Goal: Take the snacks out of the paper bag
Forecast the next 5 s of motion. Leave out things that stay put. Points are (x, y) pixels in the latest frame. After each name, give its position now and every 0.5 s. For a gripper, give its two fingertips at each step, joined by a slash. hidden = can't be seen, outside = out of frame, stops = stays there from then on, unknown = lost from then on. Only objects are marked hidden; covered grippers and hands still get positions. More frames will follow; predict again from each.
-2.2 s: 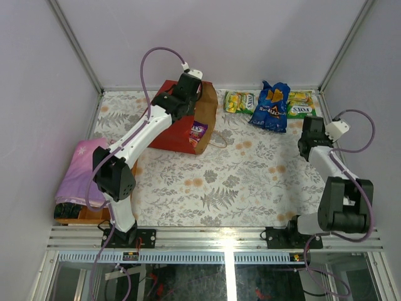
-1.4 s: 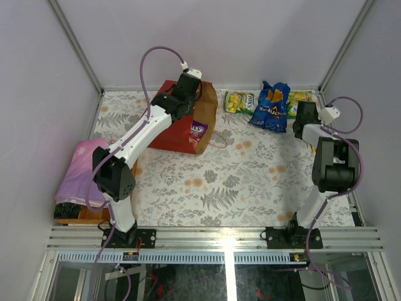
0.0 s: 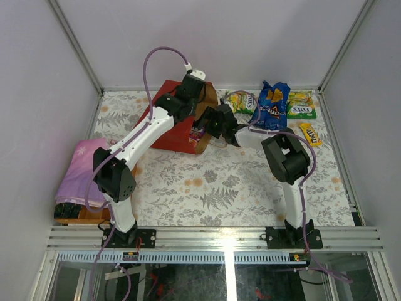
purple Fox's candy bag: (195, 134) (194, 134) (193, 134) (192, 134) (191, 134) (191, 133) (190, 133) (197, 130) (234, 139) (264, 154) (275, 155)
robot's right gripper: (194, 125)/(205, 130) (195, 128)/(205, 133) (197, 132)/(200, 133) (198, 134)/(198, 134) (193, 132)/(203, 139) (188, 132)/(195, 140) (190, 136)/(190, 137) (202, 129)/(202, 129) (239, 132)/(239, 132) (274, 154)/(274, 154) (290, 166)/(290, 166)

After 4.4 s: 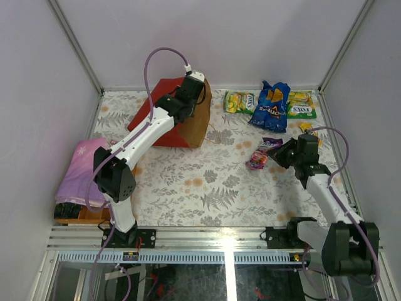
red paper bag: (174, 114) (175, 114) (175, 114) (177, 119) (179, 127) (176, 125) (173, 121) (174, 119) (173, 117) (172, 119) (171, 121)
purple Fox's candy bag: (263, 154) (273, 155) (283, 155) stops
robot's left gripper: (182, 108)/(183, 108) (183, 108)/(184, 109) (188, 111)/(189, 111) (194, 128)/(194, 128) (189, 141)/(189, 141) (178, 137)/(178, 137) (177, 126)/(177, 126) (176, 122)/(176, 122) stops
robot's right gripper: (268, 152)/(268, 152) (290, 165)/(290, 165) (285, 157)/(288, 170) (285, 135)/(293, 153) (230, 122)/(245, 129) (200, 130)/(209, 137) (175, 122)/(185, 129) (169, 122)/(182, 131) (164, 121)/(176, 131) (160, 131)/(162, 133) (167, 141)/(167, 141)

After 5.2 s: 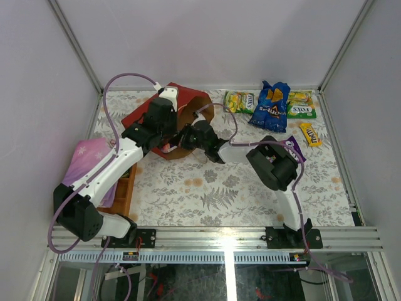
purple Fox's candy bag: (166, 144) (176, 148) (204, 157) (225, 164) (227, 166) (227, 166) (229, 166) (238, 159) (244, 155) stops
robot's right gripper: (170, 141)/(170, 141) (184, 145)/(184, 145) (208, 134)/(208, 134) (229, 154)/(236, 156) (235, 141)/(251, 143) (226, 152)/(236, 151) (228, 154)/(230, 154) (241, 146)/(241, 146) (249, 142)/(251, 142) (248, 131)/(264, 134) (238, 153)/(255, 149)

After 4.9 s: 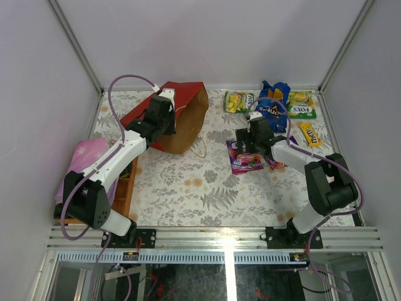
red paper bag: (169, 117) (169, 117) (169, 117) (170, 117) (171, 118) (168, 117) (164, 116) (161, 117) (161, 119) (163, 117) (164, 117)
purple Fox's candy bag: (244, 156) (244, 152) (244, 147) stops
robot's right gripper: (238, 149)/(255, 146) (236, 153)/(253, 149) (237, 147)/(255, 146) (237, 144)/(256, 143) (203, 126)/(218, 126) (181, 116)/(191, 122) (170, 115)/(180, 122) (161, 123)/(171, 132) (162, 135)/(174, 144) (179, 120)/(193, 128) (163, 130)/(179, 133)

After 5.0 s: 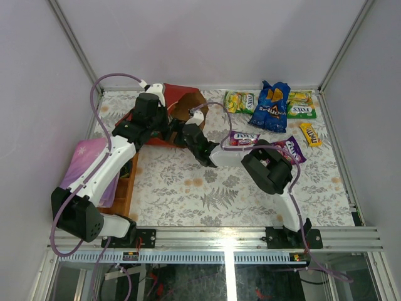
teal Fox's candy bag: hidden hidden hidden hidden (148, 127) (148, 127) (148, 127) hidden hidden (161, 125) (168, 130)
robot's right gripper: (162, 131)/(178, 133) (148, 133)/(163, 137) (144, 127)/(158, 134) (150, 134)/(150, 134) (159, 121)/(159, 121) (156, 122)/(171, 128) (156, 118)/(171, 124) (152, 117)/(163, 123) (160, 116)/(160, 116) (172, 108)/(172, 108) (174, 115)/(185, 120)

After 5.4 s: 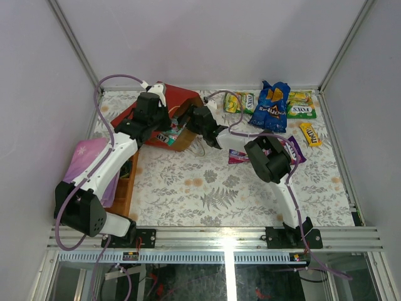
teal Fox's candy bag: (169, 130) (169, 131) (170, 131) (173, 135) (188, 139) (207, 141) (227, 144) (221, 134) (213, 121) (207, 109) (206, 110)
robot's right gripper: (179, 119)/(190, 124) (180, 124)/(190, 130) (177, 124)/(184, 129) (185, 132)/(185, 132) (196, 134)/(196, 134) (204, 142)/(204, 142) (233, 133)/(233, 133) (232, 130)/(232, 130) (227, 112)/(227, 112) (212, 101)/(224, 105) (210, 116)/(221, 119)

